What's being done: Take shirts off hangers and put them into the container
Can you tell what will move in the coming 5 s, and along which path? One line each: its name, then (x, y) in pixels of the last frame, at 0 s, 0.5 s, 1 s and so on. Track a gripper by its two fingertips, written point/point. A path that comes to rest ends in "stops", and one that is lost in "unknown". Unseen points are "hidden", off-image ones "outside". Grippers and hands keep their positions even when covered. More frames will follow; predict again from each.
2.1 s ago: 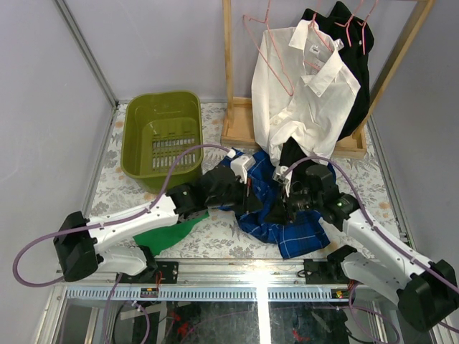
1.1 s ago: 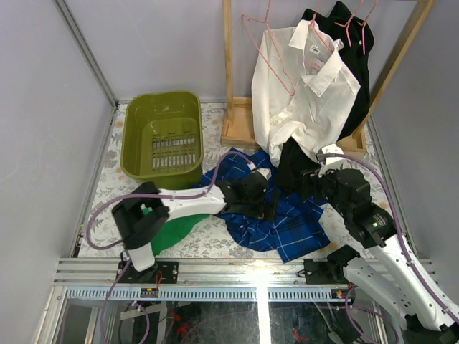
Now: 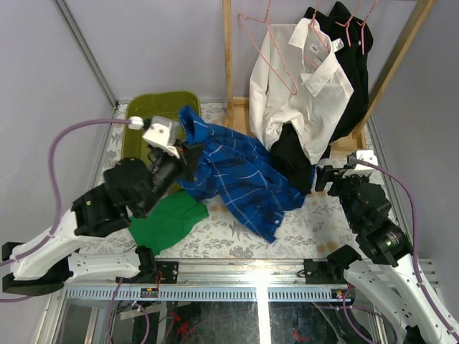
blue plaid shirt: (240, 176) (211, 182) (229, 212) (228, 212) (229, 212) (227, 216) (214, 174) (203, 152) (177, 127) (149, 102) (162, 127)
robot's left gripper: (202, 143)/(203, 143) (197, 132)/(197, 132) (248, 187)/(249, 188) (224, 197)/(247, 206) (233, 206)/(243, 211) (235, 207)/(237, 208) (210, 159)/(213, 160) (195, 138)/(198, 138) (139, 77)/(142, 77) (118, 53)/(121, 53) (149, 113)/(151, 113)
robot's right gripper: (318, 166)/(344, 165) (318, 165)/(344, 164) (317, 165)/(343, 164) (312, 167)/(338, 164) (309, 168)/(335, 165) (309, 168)/(335, 165) (312, 168)/(338, 166) (311, 168)/(338, 166) (310, 169)/(336, 166) (309, 169)/(336, 167) (307, 170)/(333, 167)

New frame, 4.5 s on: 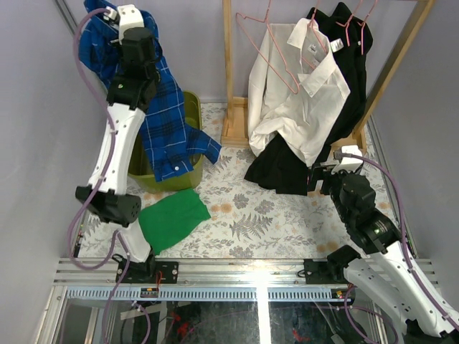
blue plaid shirt: (147, 100) (163, 129) (172, 134) (176, 134) (172, 143) (173, 146) stops
robot's left gripper: (119, 56)/(122, 55) (152, 120)/(154, 120) (161, 134)/(163, 134) (162, 120)/(164, 120) (157, 140)/(159, 140) (153, 123)/(176, 118) (189, 130)/(209, 131) (194, 133)/(194, 133) (174, 141)/(175, 141) (169, 124)/(187, 124) (165, 140)/(171, 139)
robot's right gripper: (309, 169)/(336, 167) (306, 170)/(333, 167) (306, 171)/(332, 167) (303, 174)/(328, 170) (302, 175)/(328, 171) (303, 177)/(329, 172) stops

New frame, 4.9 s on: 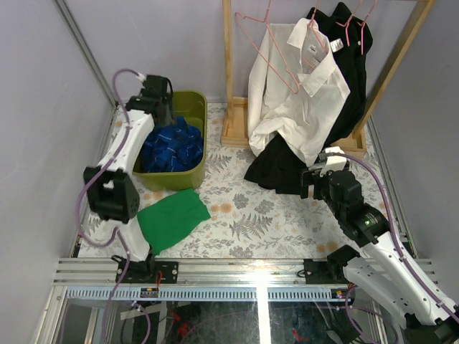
robot's left gripper: (156, 126)/(168, 123) (165, 152)/(178, 149) (154, 138)/(178, 130) (160, 151)/(182, 143) (164, 159)/(186, 155) (166, 162)/(188, 158) (162, 160)/(184, 156) (164, 159)/(186, 157) (164, 161)/(186, 158) stops
robot's right gripper: (301, 179)/(327, 174) (306, 175)/(332, 171) (324, 161)/(350, 165) (328, 132)/(358, 140) (334, 96)/(362, 100) (333, 66)/(363, 68) (323, 75)/(344, 76) (313, 85)/(322, 85) (307, 82)/(313, 83) (311, 82)/(311, 82) (314, 79)/(314, 79)

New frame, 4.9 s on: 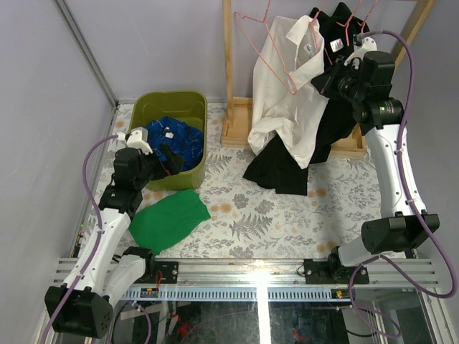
white collared shirt: (289, 89) (292, 96) (295, 102) (298, 109) (289, 141) (286, 149) (279, 156) (271, 161) (270, 161) stops
pink wire hanger: (308, 41) (315, 48) (322, 56) (328, 63) (306, 123) (293, 139) (280, 151) (269, 156) (268, 158) stops
robot's left gripper: (161, 162)/(183, 157) (161, 162)/(183, 157) (160, 162)/(182, 157) (156, 163)/(179, 157) (157, 164)/(179, 158) (162, 154)/(184, 148) (195, 158)/(213, 158) (236, 165)/(250, 167) (251, 161)/(251, 161) (232, 161)/(232, 161) (219, 161)/(230, 160)
robot's right gripper: (313, 80)/(313, 80) (317, 77)/(317, 77) (326, 68)/(326, 68) (331, 106)/(331, 106) (320, 161)/(320, 161) (320, 179)/(320, 179) (303, 190)/(303, 190) (297, 196)/(297, 196) stops

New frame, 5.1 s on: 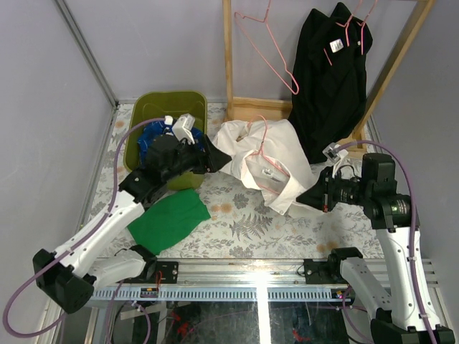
white collared shirt: (268, 162) (267, 162) (266, 163) (265, 163) (261, 165) (258, 170) (259, 175) (259, 174) (257, 174) (254, 182) (248, 193)
pink wire hanger: (266, 160) (265, 159) (265, 160) (265, 160) (260, 163) (247, 170) (249, 178) (248, 174) (253, 169) (266, 166) (270, 165)
robot's left gripper: (218, 158)/(231, 157) (240, 149)/(256, 156) (254, 147)/(268, 154) (264, 141)/(271, 146) (264, 148)/(264, 148) (242, 153)/(242, 153) (245, 163)/(245, 163) (243, 161)/(244, 161) (237, 151)/(253, 159) (197, 126)/(216, 149) (205, 126)/(225, 148)
robot's right gripper: (297, 198)/(297, 198) (295, 196)/(295, 196) (295, 197)/(295, 197) (295, 198)/(295, 198) (293, 200)/(296, 197) (290, 190)/(302, 183) (274, 193)/(283, 187) (262, 198)/(273, 187) (264, 191)/(264, 191) (299, 185)/(299, 184) (282, 184)/(282, 183)

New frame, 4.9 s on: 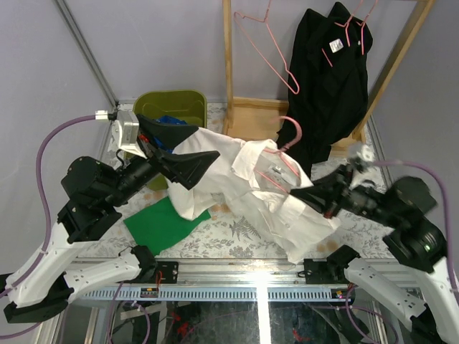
white collared shirt: (251, 188) (242, 206) stops
pink wire hanger: (278, 163) (252, 171) (251, 178) (249, 180) (246, 180) (244, 180) (243, 178) stops
robot's left gripper: (201, 126)/(221, 149) (229, 154)/(250, 168) (237, 159)/(251, 168) (247, 165)/(252, 168) (245, 165)/(246, 165) (239, 163)/(240, 163) (235, 159)/(235, 159) (229, 159)/(230, 160) (224, 161)/(225, 161) stops
robot's right gripper: (290, 187)/(290, 187) (269, 197)/(269, 197) (268, 200)/(268, 200) (268, 203)/(268, 203) (268, 202)/(278, 191) (272, 194)/(272, 194) (278, 189)/(282, 186) (282, 182)/(295, 177) (282, 184)/(298, 178) (268, 187)/(274, 185) (287, 178)/(287, 178)

